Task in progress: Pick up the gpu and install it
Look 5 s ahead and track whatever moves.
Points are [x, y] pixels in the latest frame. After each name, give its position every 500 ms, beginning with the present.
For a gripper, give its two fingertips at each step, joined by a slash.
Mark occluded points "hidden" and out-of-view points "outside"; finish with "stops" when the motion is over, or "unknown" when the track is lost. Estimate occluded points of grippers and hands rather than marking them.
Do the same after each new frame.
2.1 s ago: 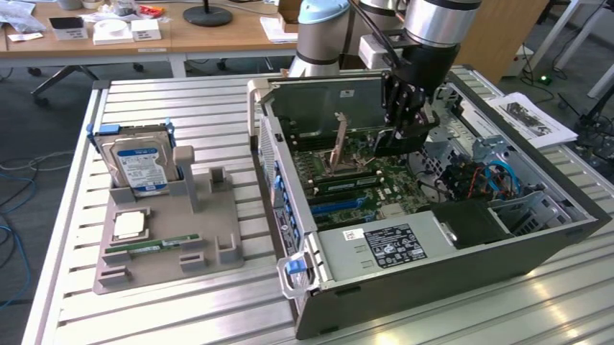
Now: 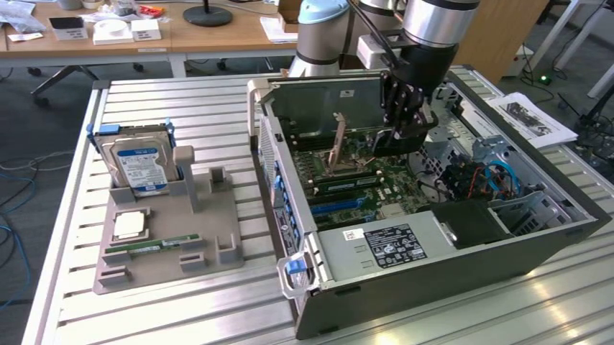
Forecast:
graphics card with metal bracket: [378, 145] [374, 145] [371, 146] [367, 147] [367, 147] [367, 148] [365, 149] [363, 150] [361, 151] stops
gripper: [387, 138]/[391, 145] [384, 138]/[388, 145] [381, 139]/[385, 146] [378, 139]/[382, 147] [378, 141]/[383, 148] [378, 142]/[382, 149] [376, 142]/[381, 150] [376, 143]/[380, 150] [372, 143]/[376, 151] [371, 145]/[375, 153] [371, 149]/[375, 156]

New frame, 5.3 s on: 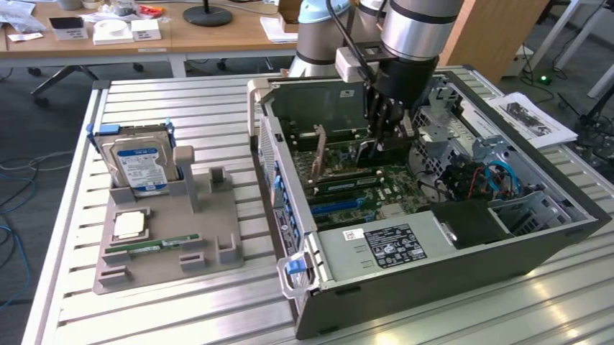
graphics card with metal bracket: [359, 155] [357, 156] [356, 157] [356, 160] [356, 163] [355, 167] [355, 168] [354, 170] [354, 171] stops
gripper: [371, 149]/[375, 156] [370, 149]/[374, 157] [368, 150]/[372, 158] [368, 153]/[372, 161] [369, 156]/[373, 164] [368, 159]/[372, 167] [367, 162]/[371, 170] [366, 163]/[370, 171] [366, 164]/[370, 172] [366, 166]/[370, 174] [365, 169]/[369, 177]

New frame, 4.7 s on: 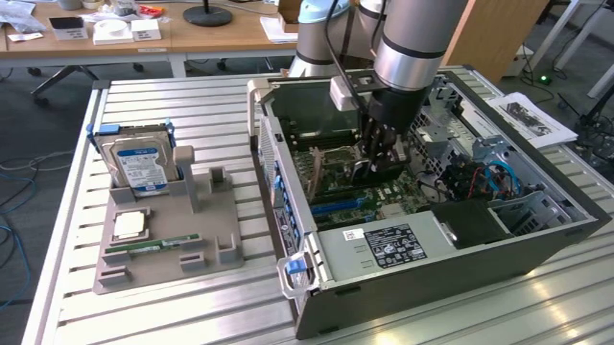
graphics card with metal bracket: [353, 174] [352, 176] [351, 177] [349, 178] [347, 179] [345, 180] [344, 181] [342, 181] stops
gripper: [366, 167]/[370, 175] [365, 169]/[369, 177] [364, 170]/[368, 177] [361, 171]/[365, 179] [360, 173]/[364, 181] [359, 174]/[363, 182] [357, 174]/[361, 182] [355, 175]/[359, 183] stops

